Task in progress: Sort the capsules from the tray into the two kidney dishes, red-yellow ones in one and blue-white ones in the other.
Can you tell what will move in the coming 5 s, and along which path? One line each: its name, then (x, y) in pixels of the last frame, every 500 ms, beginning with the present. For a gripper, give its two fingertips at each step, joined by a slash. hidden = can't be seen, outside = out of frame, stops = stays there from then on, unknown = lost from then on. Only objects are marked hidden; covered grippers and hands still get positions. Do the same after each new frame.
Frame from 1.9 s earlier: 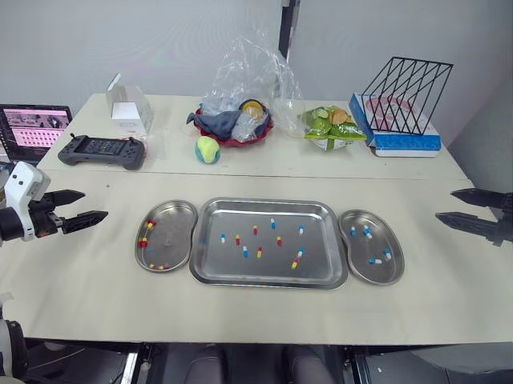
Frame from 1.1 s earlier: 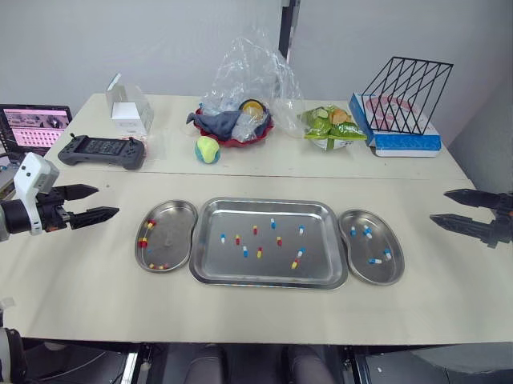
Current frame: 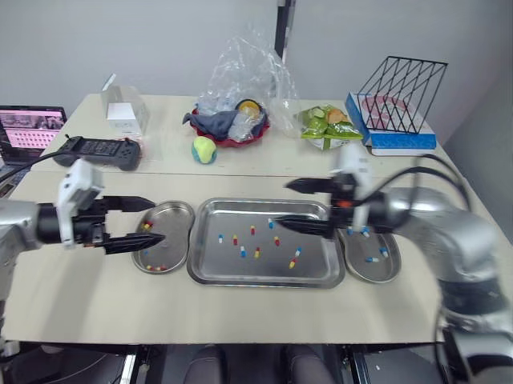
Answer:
blue-white capsule: (220, 239) (221, 239) (221, 237) (221, 238) (218, 239) (216, 240) hidden hidden hidden (322, 217) (354, 234)
left gripper: (155, 205)/(166, 237) (127, 231)/(145, 263) (104, 252)/(129, 284) (104, 244)/(129, 276) (105, 241)/(129, 272) (103, 246)/(126, 275) (101, 246)/(123, 276) (102, 238)/(125, 269) (108, 225)/(131, 255) (115, 212)/(138, 241) (123, 214)/(141, 242)
right gripper: (284, 186)/(271, 219) (246, 208)/(239, 236) (218, 224)/(214, 248) (211, 223)/(209, 232) (204, 227)/(207, 247) (203, 227)/(210, 244) (204, 231)/(209, 242) (224, 231)/(226, 237) (273, 222)/(273, 227) (322, 212)/(320, 217) (355, 230)/(354, 236)

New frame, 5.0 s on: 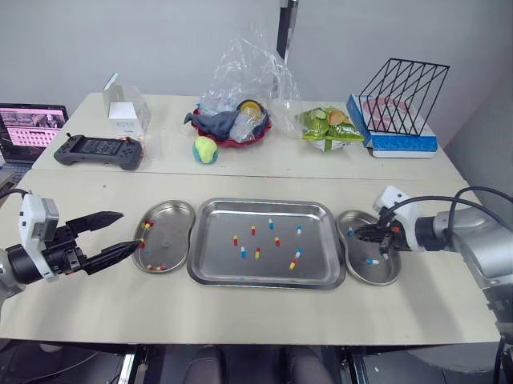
left gripper: (123, 214)/(141, 242) (123, 214)/(142, 241) (90, 210)/(112, 229) (77, 215)/(102, 233) (78, 215)/(103, 234) (176, 202)/(193, 229) (231, 209)/(258, 225) (231, 219)/(258, 231) (229, 227)/(249, 235) (232, 235)/(248, 239) (235, 232)/(241, 235)
right gripper: (355, 230)/(354, 236) (375, 214)/(362, 238) (444, 190)/(418, 208) (470, 206)/(438, 218) (463, 202)/(433, 214) (409, 201)/(390, 222) (399, 192)/(380, 216) stops

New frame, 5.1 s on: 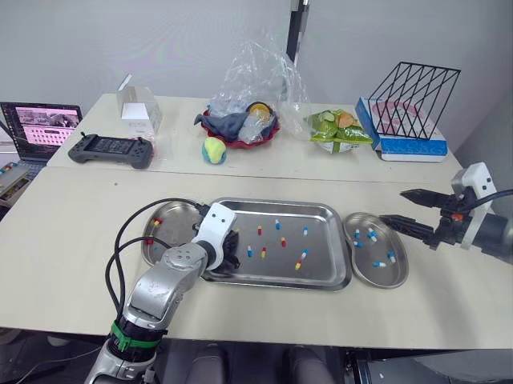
red-yellow capsule: (237, 233) (210, 220) (166, 213) (158, 229) (156, 235) (155, 236) (154, 237) (152, 237) stops
left gripper: (235, 231)/(239, 234) (207, 219)/(212, 222) (164, 212)/(168, 216) (146, 218)/(155, 225) (119, 196)/(142, 211) (82, 196)/(111, 208) (54, 201)/(85, 208) (62, 206)/(91, 214) (81, 222)/(107, 236) (88, 231)/(113, 251) (88, 237)/(114, 261)
right gripper: (400, 193)/(378, 217) (393, 192)/(374, 217) (385, 195)/(370, 223) (390, 194)/(375, 225) (400, 190)/(383, 219) (426, 195)/(404, 216) (448, 199)/(422, 214) (406, 200)/(383, 219) (301, 206)/(283, 235) (253, 220)/(243, 245) (244, 239)/(242, 252)

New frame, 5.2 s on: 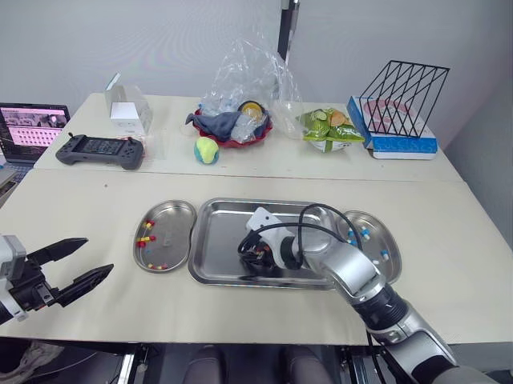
blue-white capsule: (244, 252) (269, 224) (304, 208) (374, 235) (386, 249) (364, 250) (351, 251) (352, 252) (354, 253) stops
left gripper: (88, 239)/(114, 265) (90, 236)/(115, 259) (94, 230)/(118, 251) (104, 217)/(127, 237) (100, 207)/(124, 226) (94, 205)/(120, 222) (98, 200)/(123, 217) (132, 194)/(154, 215) (210, 205)/(229, 228) (238, 218)/(257, 231) (261, 228)/(277, 233)
right gripper: (240, 246)/(241, 255) (268, 219)/(267, 226) (304, 203)/(302, 208) (375, 231)/(373, 236) (390, 209)/(374, 227) (435, 200)/(408, 215) (454, 196)/(423, 209) (434, 198)/(408, 214) (418, 205)/(394, 223) (418, 207)/(393, 225) (418, 210)/(393, 228)

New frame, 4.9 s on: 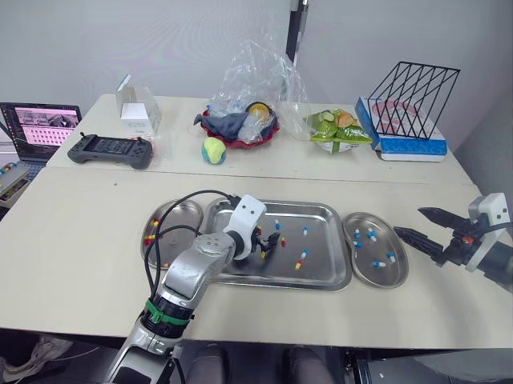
red-yellow capsule: (260, 230) (260, 230) (265, 222) (190, 217) (174, 226) (175, 221) (176, 214) hidden hidden hidden (180, 213)
left gripper: (261, 228)/(280, 234) (261, 226)/(265, 229) (264, 219)/(267, 222) (189, 215)/(192, 217) (159, 218)/(169, 226) (119, 210)/(143, 225) (114, 212)/(140, 228) (164, 216)/(187, 235) (213, 220)/(234, 243) (236, 231)/(259, 249) (243, 248)/(269, 255)
right gripper: (418, 210)/(393, 227) (418, 210)/(394, 229) (417, 207)/(393, 225) (410, 207)/(387, 225) (411, 207)/(389, 226) (427, 207)/(404, 224) (440, 206)/(415, 221) (437, 207)/(412, 223) (434, 208)/(410, 225) (435, 210)/(411, 228) (438, 212)/(414, 230)

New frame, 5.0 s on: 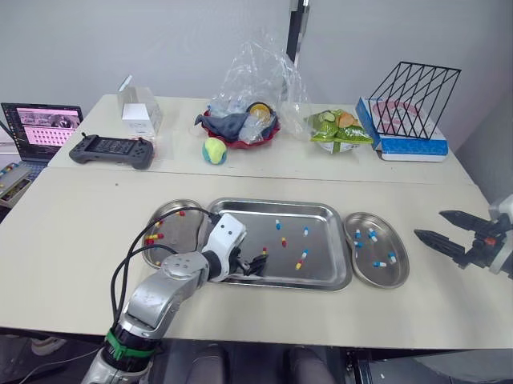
red-yellow capsule: (265, 252) (263, 251) (251, 234) (185, 204) (185, 229) (184, 243) stops
left gripper: (243, 248)/(269, 255) (260, 246)/(265, 247) (249, 230)/(253, 232) (184, 200)/(188, 203) (176, 214)/(185, 219) (134, 188)/(162, 199) (84, 200)/(115, 213) (79, 202)/(110, 214) (84, 200)/(113, 214) (115, 194)/(139, 212) (207, 196)/(227, 221)
right gripper: (438, 212)/(414, 230) (442, 212)/(416, 230) (442, 209)/(415, 227) (433, 206)/(408, 224) (430, 203)/(406, 222) (433, 199)/(409, 217) (436, 197)/(411, 214) (434, 194)/(410, 211) (431, 193)/(406, 210) (418, 198)/(395, 216) (416, 203)/(393, 222)

